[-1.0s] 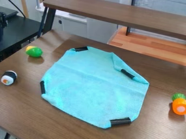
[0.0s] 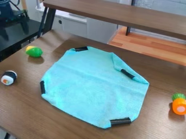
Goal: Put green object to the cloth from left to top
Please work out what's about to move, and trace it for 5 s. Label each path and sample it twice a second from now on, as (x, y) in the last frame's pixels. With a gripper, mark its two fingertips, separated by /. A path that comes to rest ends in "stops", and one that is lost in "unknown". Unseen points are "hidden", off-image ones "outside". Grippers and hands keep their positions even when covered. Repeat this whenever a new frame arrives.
green and yellow toy corn: (34, 51) (34, 51) (34, 51) (34, 51) (34, 51) (35, 50) (38, 43) (42, 52) (42, 59) (53, 53) (63, 51)
black robot gripper: (7, 40)/(27, 34) (19, 45)/(36, 37) (28, 49)/(42, 41) (29, 53)/(42, 45) (30, 55)/(41, 48) (31, 53)/(40, 47) (31, 46)/(44, 41) (34, 53)/(50, 52) (33, 61)/(50, 60) (46, 53)/(60, 55) (57, 50)/(70, 54)

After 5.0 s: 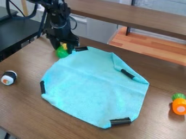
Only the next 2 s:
green and yellow toy corn: (63, 51) (71, 50) (76, 50) (81, 53) (82, 56)
black robot gripper: (57, 50)/(70, 54) (67, 48)/(78, 53) (71, 49)/(82, 54) (76, 52)/(87, 56) (75, 54)/(89, 59)

